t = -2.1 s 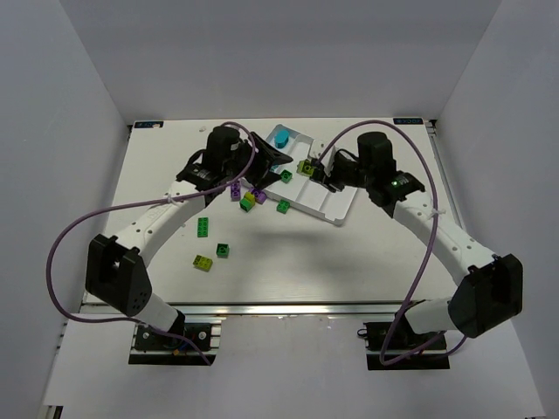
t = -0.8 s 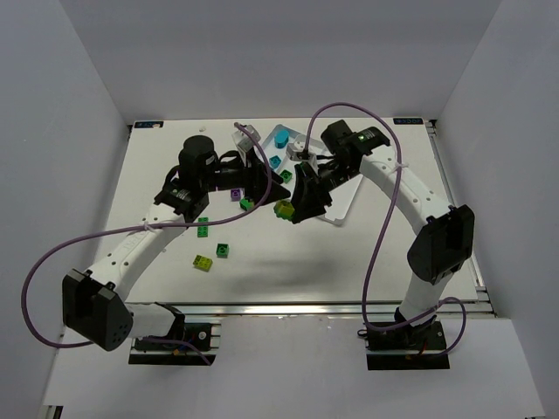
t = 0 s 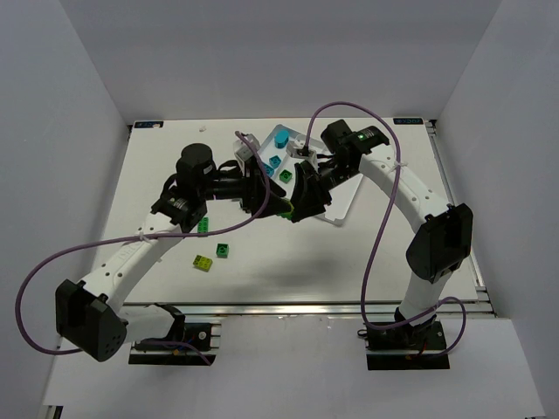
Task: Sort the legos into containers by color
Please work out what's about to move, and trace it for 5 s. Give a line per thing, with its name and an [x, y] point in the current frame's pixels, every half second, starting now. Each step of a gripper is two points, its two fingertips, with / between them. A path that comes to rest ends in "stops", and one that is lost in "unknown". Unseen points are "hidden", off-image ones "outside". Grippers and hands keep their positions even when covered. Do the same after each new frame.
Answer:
small lime green brick: [286, 209] [286, 209] [286, 209] [286, 209] [282, 192] [275, 166] [268, 170] [260, 177] [283, 180] [305, 182] [316, 180]
rectangular green brick: [285, 212] [285, 212] [285, 212] [285, 212] [289, 213] [296, 214] [294, 192] [292, 170] [293, 169] hidden hidden
robot's left gripper: [287, 193]/[291, 207] [288, 200]/[292, 210] [290, 197]/[293, 204] [289, 200]/[292, 206] [293, 180]/[296, 187] [274, 159]/[280, 164] [258, 170]/[264, 171] [258, 170]/[264, 170] [283, 178]/[289, 177] [307, 180]/[314, 179] [313, 180]/[321, 179]
robot's right gripper: [290, 220]/[286, 213] [290, 219]/[286, 213] [290, 220]/[286, 213] [289, 220]/[286, 213] [290, 227]/[286, 221] [300, 221]/[301, 214] [290, 172]/[296, 166] [291, 167]/[304, 156] [324, 146]/[325, 145] [337, 172]/[347, 161] [342, 177]/[353, 166]

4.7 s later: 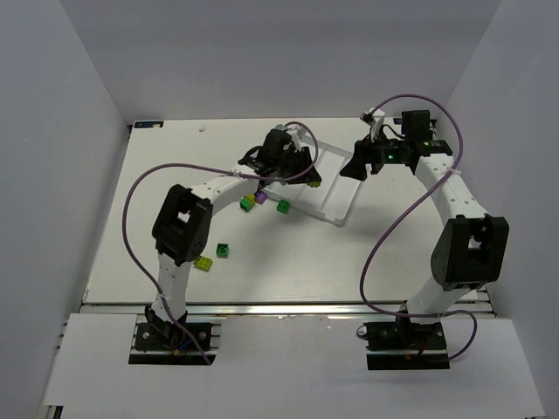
lime green brick: [249, 199] [249, 199] [249, 199] [249, 199] [249, 199] hidden hidden hidden [279, 212] stops
robot's left gripper: [312, 180]/[320, 179] [316, 176]/[325, 176] [312, 170]/[324, 170] [258, 178]/[276, 179] [229, 202]/[248, 205] [238, 202]/[254, 208] [239, 204]/[251, 208] [245, 205]/[253, 208] [276, 216]/[280, 219] [283, 218]/[287, 222] [282, 219]/[286, 223]
robot's right gripper: [340, 172]/[351, 162] [342, 178]/[353, 167] [342, 180]/[352, 166] [318, 217]/[320, 198] [312, 215]/[314, 193] [312, 215]/[315, 193] [312, 214]/[315, 192] [312, 214]/[315, 193] [297, 211]/[296, 191] [283, 215]/[278, 198] [281, 217]/[278, 210]

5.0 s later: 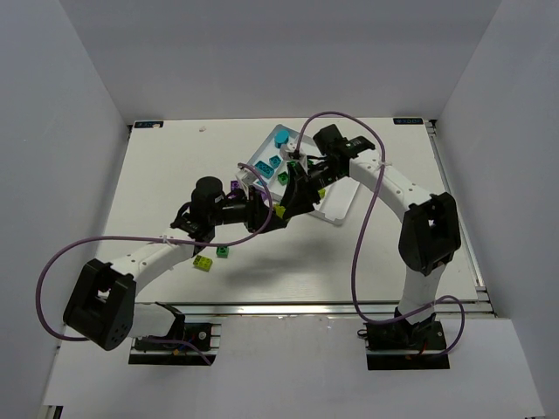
lime green brick: [281, 212] [295, 198] [309, 183] hidden [325, 175] [325, 175] [325, 175] hidden [325, 175] hidden hidden
square green brick: hidden hidden hidden hidden [288, 175] [289, 175] [297, 183] [297, 183] hidden hidden hidden
robot's left gripper: [282, 219]/[286, 223] [280, 223]/[284, 227] [277, 224]/[282, 228] [283, 189]/[290, 189] [287, 175]/[295, 173] [286, 176]/[295, 174] [284, 177]/[297, 174] [261, 176]/[262, 176] [207, 237]/[227, 220] [201, 271]/[212, 251] [195, 271]/[205, 254]
robot's right gripper: [281, 217]/[278, 210] [284, 213]/[281, 206] [308, 195]/[312, 188] [317, 170]/[324, 164] [315, 174]/[331, 159] [322, 168]/[329, 159] [320, 177]/[328, 159] [310, 207]/[306, 187] [290, 223]/[281, 197] [285, 208]/[288, 183] [289, 209]/[293, 184]

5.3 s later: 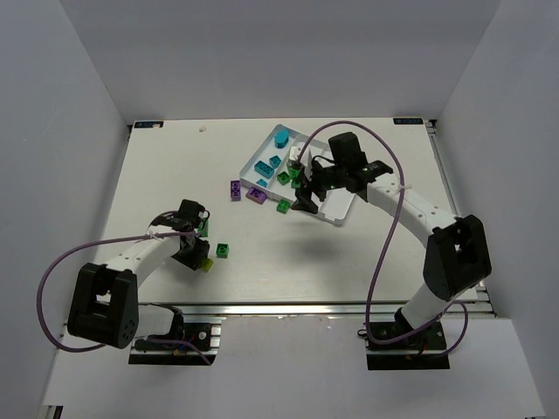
rectangular lime green brick: [204, 263] [240, 223] [287, 189] [312, 188] [309, 199] hidden hidden [308, 202] stops
robot's left gripper: [198, 265]/[203, 257] [206, 228]/[212, 220] [299, 177]/[306, 175] [310, 184]/[318, 183] [301, 184]/[317, 182] [236, 180]/[256, 173] [197, 215]/[219, 200] [193, 224]/[213, 207] [194, 225]/[214, 207] [194, 229]/[213, 211] [200, 237]/[217, 220]
robot's right gripper: [291, 207]/[296, 181] [316, 174]/[318, 169] [335, 159]/[335, 159] [338, 164]/[339, 163] [330, 184]/[334, 169] [310, 229]/[297, 208] [293, 221]/[277, 209] [293, 217]/[277, 207] [288, 211]/[275, 203] [281, 219]/[273, 213] [282, 177]/[284, 169]

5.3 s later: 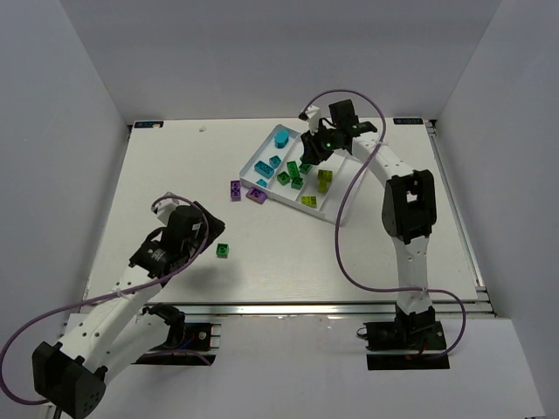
square green brick: [223, 251] [223, 251] [223, 251] hidden [224, 250] [235, 237] [274, 186] [282, 188] stops
robot's left gripper: [204, 239]/[222, 223] [208, 250]/[228, 235] [208, 258]/[228, 243] [212, 256]/[234, 247] [216, 250]/[232, 247] [232, 235]/[242, 233] [275, 183]/[284, 181] [277, 180]/[294, 175] [248, 174]/[263, 170] [196, 225]/[213, 218] [194, 228]/[211, 224]
robot's right gripper: [303, 162]/[308, 156] [294, 147]/[304, 141] [297, 158]/[310, 145] [304, 165]/[306, 156] [306, 177]/[308, 168] [310, 174]/[317, 157] [341, 161]/[347, 155] [337, 174]/[349, 160] [331, 177]/[338, 163] [321, 188]/[326, 176] [322, 189]/[328, 175]

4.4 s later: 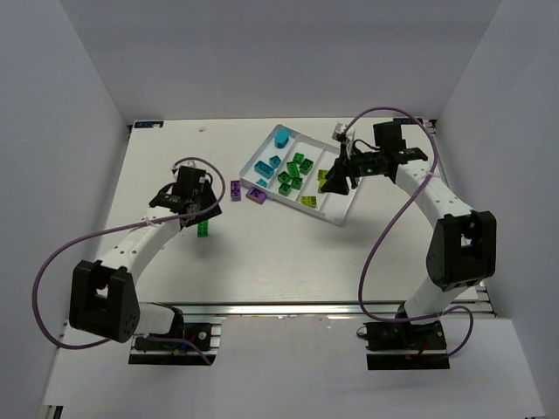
long flat green brick: [203, 227] [203, 227] [204, 227] [247, 212] [282, 185] [294, 176] hidden hidden hidden hidden hidden
robot's left gripper: [199, 218]/[216, 211] [195, 229]/[212, 225] [200, 226]/[207, 224] [240, 218]/[247, 216] [290, 177]/[297, 175] [284, 167]/[302, 164] [224, 174]/[250, 168] [193, 228]/[216, 215] [191, 242]/[212, 226] stops
robot's right gripper: [321, 189]/[326, 177] [322, 189]/[328, 175] [323, 188]/[329, 175] [329, 176]/[330, 175] [336, 171]/[338, 169] [331, 181]/[340, 165] [300, 213]/[295, 187] [259, 215]/[256, 200] [256, 214]/[250, 192] [253, 213]/[246, 192] [263, 216]/[256, 197]

